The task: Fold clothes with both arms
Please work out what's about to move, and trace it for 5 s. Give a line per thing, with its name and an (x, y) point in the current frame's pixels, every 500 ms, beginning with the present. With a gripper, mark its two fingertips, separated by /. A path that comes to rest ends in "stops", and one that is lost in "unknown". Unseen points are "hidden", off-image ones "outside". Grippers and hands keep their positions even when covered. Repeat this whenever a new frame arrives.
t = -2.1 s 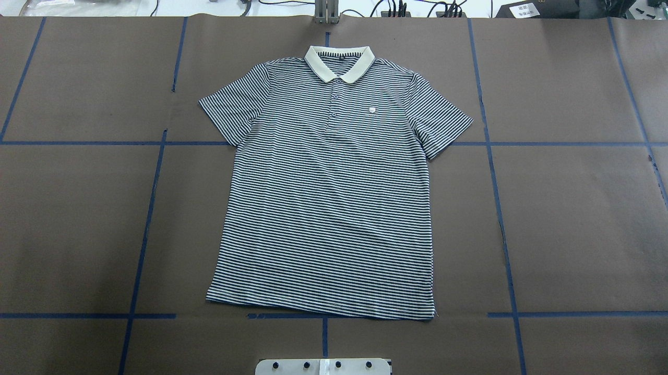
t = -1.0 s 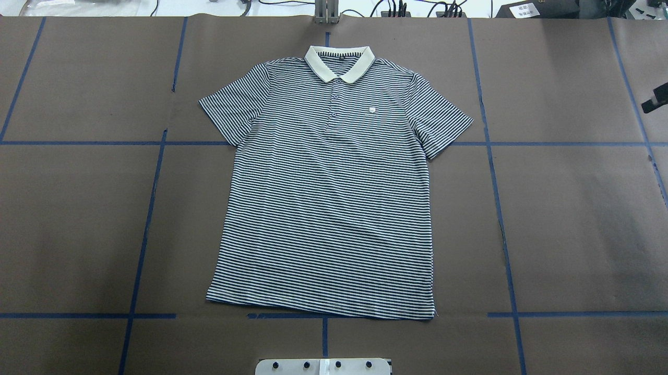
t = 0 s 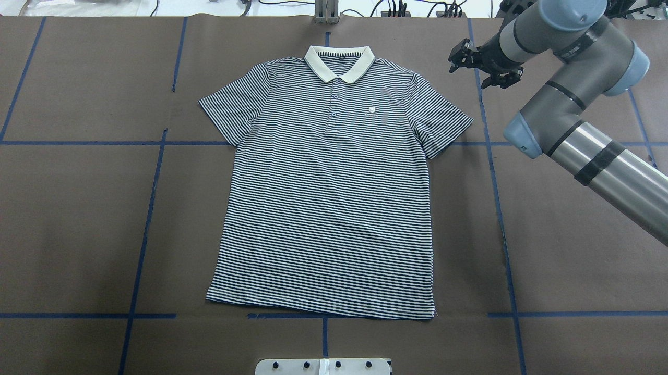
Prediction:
robot's right gripper: (454, 71)/(483, 86) (452, 96)/(478, 110) (461, 111)/(482, 122) (461, 116)/(479, 126) (460, 120)/(476, 128) (462, 122)/(462, 122) (430, 111)/(431, 111) (387, 108)/(387, 108) (375, 94)/(375, 94) (360, 81)/(374, 90) (386, 90)/(418, 111)

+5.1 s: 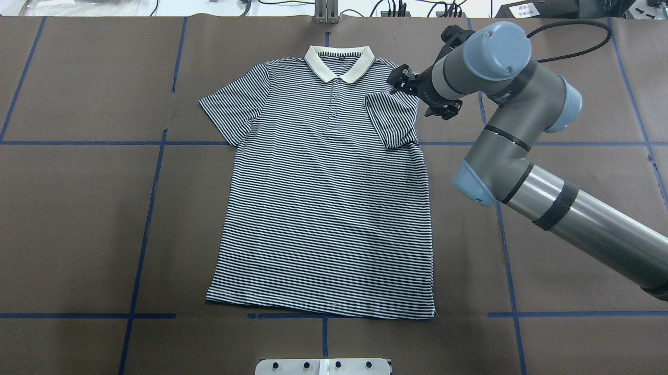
robot's left gripper: outside (86, 89)/(121, 89) (163, 84)/(196, 84) (177, 90)/(201, 90) (189, 97)/(210, 98) (193, 98)/(210, 98) (197, 101)/(211, 102) (202, 102)/(208, 102) (222, 90)/(223, 90) (267, 90)/(267, 90) (286, 93)/(287, 93)
robot's right gripper: (395, 91)/(427, 112) (439, 97)/(471, 115) (458, 114)/(489, 130) stops

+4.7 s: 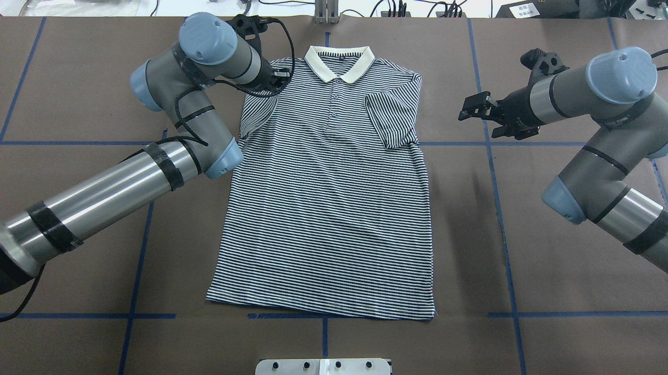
robot's left gripper: (277, 89)/(278, 89) (288, 98)/(289, 98) (282, 108)/(305, 104) (277, 128)/(303, 122) (268, 135)/(293, 130) (267, 136)/(292, 130) (266, 137)/(291, 131) (261, 139)/(286, 133) (262, 139)/(287, 133) (244, 186)/(272, 178) (208, 265)/(236, 256)
robot's right gripper: (460, 117)/(491, 133) (461, 118)/(492, 134) (443, 118)/(474, 136) (402, 168)/(434, 187) (393, 237)/(427, 259) (409, 285)/(435, 304) (414, 300)/(439, 318) (422, 305)/(432, 312) (428, 308)/(428, 308) stops

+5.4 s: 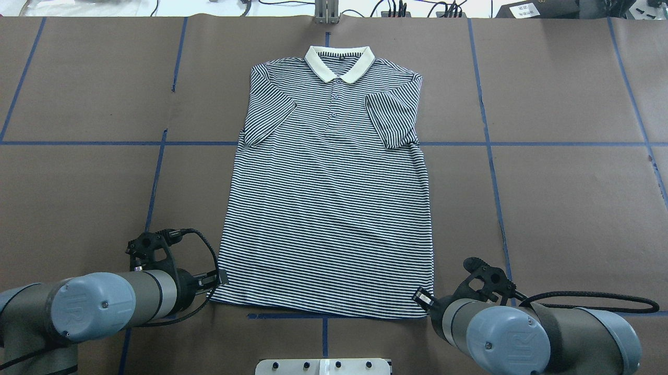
striped polo shirt: (330, 190) (330, 190) (330, 190) (330, 190) (330, 190) (331, 192) (334, 221) (332, 213) (332, 179) (332, 159) (332, 153)
robot's left gripper: (198, 287)/(225, 278) (195, 296)/(220, 289) (197, 299)/(221, 293) (200, 302)/(221, 296) (213, 300)/(215, 300) (219, 300)/(219, 300) (219, 352)/(220, 352) (226, 328)/(226, 328) (233, 211)/(233, 210) (242, 136)/(242, 135) (234, 114)/(234, 113)
robot's right gripper: (430, 308)/(430, 308) (430, 309)/(430, 309) (431, 309)/(431, 309) (432, 309)/(432, 309) (432, 309)/(432, 309) (436, 312)/(436, 312) (458, 329)/(458, 329) (451, 289)/(451, 289) (426, 187)/(426, 187) (422, 108)/(422, 108) (420, 83)/(420, 83)

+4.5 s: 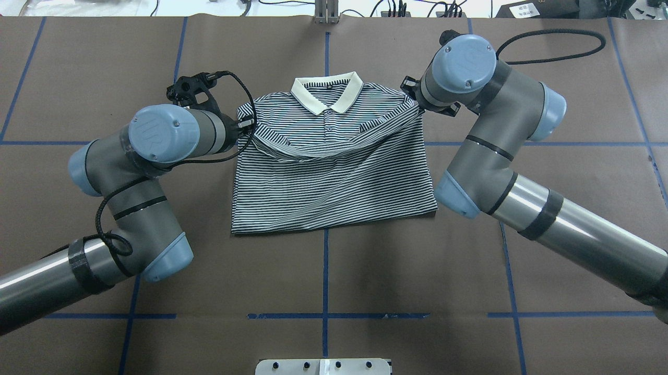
striped polo shirt: (332, 157) (332, 153) (332, 150) (332, 151) (332, 151) (332, 151) (332, 151) (332, 151) (332, 151) (332, 151) (347, 171)
robot's left gripper: (241, 133)/(242, 133) (233, 113)/(233, 113) (229, 110)/(230, 110) (226, 106)/(226, 106) (221, 107)/(227, 105) (221, 105)/(233, 101) (224, 103)/(237, 98) (222, 105)/(235, 100) (222, 107)/(235, 102) (220, 110)/(232, 104) (215, 112)/(228, 107)
robot's right gripper: (422, 105)/(422, 105) (421, 83)/(421, 83) (416, 90)/(416, 90) (411, 100)/(411, 100) (408, 93)/(413, 96) (413, 91)/(426, 99) (422, 147)/(443, 161) (422, 178)/(443, 193) (420, 190)/(439, 204) (427, 197)/(429, 199) (433, 198)/(433, 198)

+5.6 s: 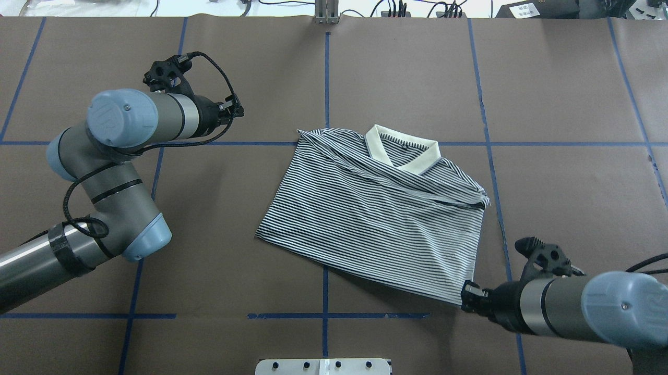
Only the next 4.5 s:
striped polo shirt: (378, 210) (386, 236) (394, 260) (394, 260) (394, 260) (394, 260) (394, 260) (385, 255) (375, 249) (324, 203)
robot's left gripper: (228, 119)/(241, 112) (247, 172)/(262, 163) (260, 224)/(277, 215) (255, 250)/(274, 241) (259, 259)/(279, 250) (264, 259)/(282, 251) (266, 258)/(279, 252) (269, 250)/(269, 250) (251, 203)/(252, 203) (244, 108)/(244, 108)
robot's right gripper: (465, 301)/(465, 302) outside (465, 312)/(495, 332) (477, 252)/(512, 279) (474, 232)/(507, 259) (482, 219)/(516, 244) (485, 215)/(519, 241) (486, 213)/(520, 240) (489, 209)/(523, 236) (491, 202)/(524, 230)

